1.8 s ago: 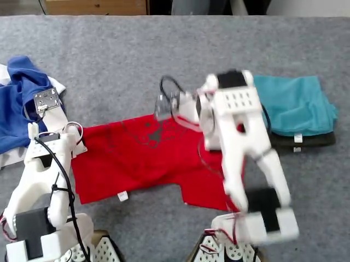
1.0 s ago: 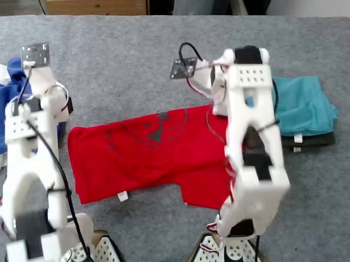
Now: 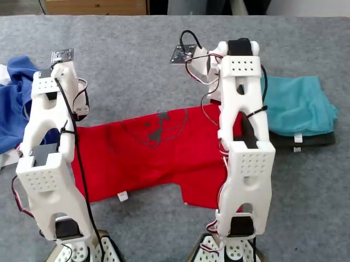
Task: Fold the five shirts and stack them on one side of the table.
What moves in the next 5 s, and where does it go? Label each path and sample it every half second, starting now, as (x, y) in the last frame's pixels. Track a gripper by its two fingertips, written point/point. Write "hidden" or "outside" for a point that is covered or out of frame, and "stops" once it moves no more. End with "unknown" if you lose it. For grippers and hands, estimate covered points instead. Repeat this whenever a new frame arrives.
left gripper: (82, 120)/(76, 122) (84, 125)/(78, 127) (85, 127)/(79, 129) (80, 126)/(74, 128) (81, 134)/(76, 136) (67, 133)/(62, 135) (76, 127)/(71, 129) (71, 127)/(66, 128) (68, 123)/(63, 124) (76, 126)/(71, 128) (70, 128)/(64, 130)
right gripper: (224, 97)/(221, 106) (224, 100)/(221, 109) (222, 105)/(220, 111) (222, 106)/(220, 111) (214, 114)/(213, 117) stops

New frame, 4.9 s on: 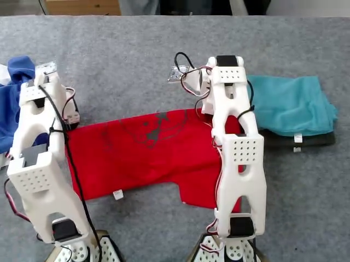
left gripper: (72, 130)/(66, 132) (59, 117)/(53, 120) (69, 107)/(60, 111) (81, 121)/(66, 123) (85, 126)/(67, 130) (89, 127)/(69, 128) (78, 142)/(69, 127) (75, 146)/(68, 127) (75, 146)/(69, 128) (75, 145)/(70, 129) (73, 136)/(70, 129)
right gripper: (214, 114)/(213, 118) (214, 114)/(213, 118) (219, 103)/(217, 111) (224, 99)/(220, 111) (224, 101)/(220, 114) (225, 103)/(220, 116) (228, 103)/(222, 117) (227, 103)/(222, 118) (223, 106)/(220, 118) (220, 110)/(218, 116) (220, 111)/(218, 116)

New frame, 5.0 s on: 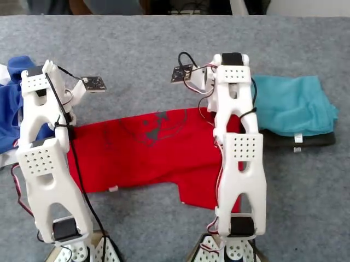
red printed shirt: (160, 153) (157, 139) (154, 125) stops
left gripper: (73, 137)/(71, 130) (72, 120)/(69, 116) (70, 104)/(67, 101) (74, 103)/(66, 99) (65, 105)/(56, 105) (59, 135)/(49, 135) (53, 176)/(44, 178) (57, 203)/(49, 206) (50, 216)/(42, 219) (40, 226)/(32, 229) (19, 236)/(11, 239)
right gripper: (220, 111)/(218, 116) (220, 101)/(218, 106) (221, 91)/(219, 95) (228, 87)/(223, 94) (226, 99)/(220, 107) (231, 150)/(224, 160) (240, 170)/(234, 179) (245, 174)/(239, 183) (248, 174)/(241, 184) (250, 175)/(244, 184) (252, 175)/(245, 185)

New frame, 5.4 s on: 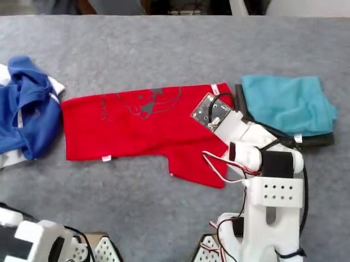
red printed shirt: (153, 129) (152, 131) (152, 131) (152, 131) (152, 131) (151, 130) (150, 128) (148, 126) (146, 124) stops
left gripper: (11, 243)/(4, 247) (16, 227)/(9, 230) (27, 200)/(19, 203) (35, 183)/(26, 186) (38, 182)/(29, 185) (39, 181)/(30, 184) (42, 180)/(32, 183) stops
right gripper: (252, 175)/(245, 185) (246, 175)/(241, 186) (229, 184)/(226, 198) (216, 185)/(214, 200) (211, 180)/(209, 192) (211, 178)/(209, 183) (212, 166)/(210, 171) (208, 147)/(206, 152) (201, 122)/(199, 128) (197, 101)/(195, 106) (205, 90)/(200, 98)

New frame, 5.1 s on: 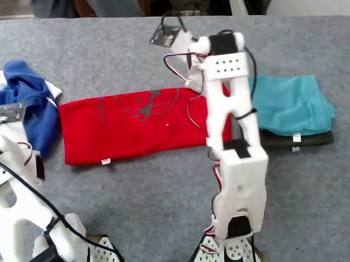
red printed shirt: (145, 123) (145, 123) (145, 123) (145, 123) (145, 123) (153, 121) (165, 118) (175, 116) (185, 113) (189, 113) (189, 115)
left gripper: (43, 181)/(33, 183) (62, 151)/(50, 154) (74, 136)/(60, 138) (81, 138)/(62, 137) (81, 140)/(69, 139) (95, 119)/(90, 119) (127, 107)/(123, 107) (163, 108)/(158, 107) (198, 109)/(194, 108) (194, 99)/(188, 99) (163, 83)/(156, 83)
right gripper: (207, 87)/(201, 97) (211, 94)/(206, 102) (218, 95)/(212, 104) (225, 93)/(219, 102) (235, 91)/(229, 100) (273, 92)/(267, 100) (306, 95)/(299, 102) (323, 99)/(317, 106) (341, 103)/(334, 109) (329, 103)/(322, 109) (297, 100)/(291, 107)

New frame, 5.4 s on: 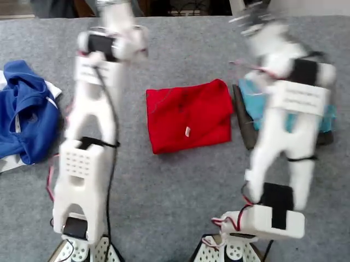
left gripper: (138, 70)/(130, 70) (130, 103)/(121, 104) (121, 136)/(113, 137) (120, 142)/(111, 144) (120, 142)/(111, 143) (127, 108)/(118, 109) (159, 112)/(151, 111) (157, 104)/(150, 103) (154, 101)/(148, 100) (151, 98)/(145, 98) (148, 96)/(143, 96)
right gripper: (272, 98)/(265, 105) (240, 105)/(233, 112) (208, 112)/(201, 118) (222, 117)/(216, 124) (248, 122)/(242, 130) (241, 124)/(234, 132) (238, 136)/(233, 143) (254, 118)/(247, 126) (251, 112)/(245, 119) (249, 105)/(243, 112) (247, 100)/(241, 107)

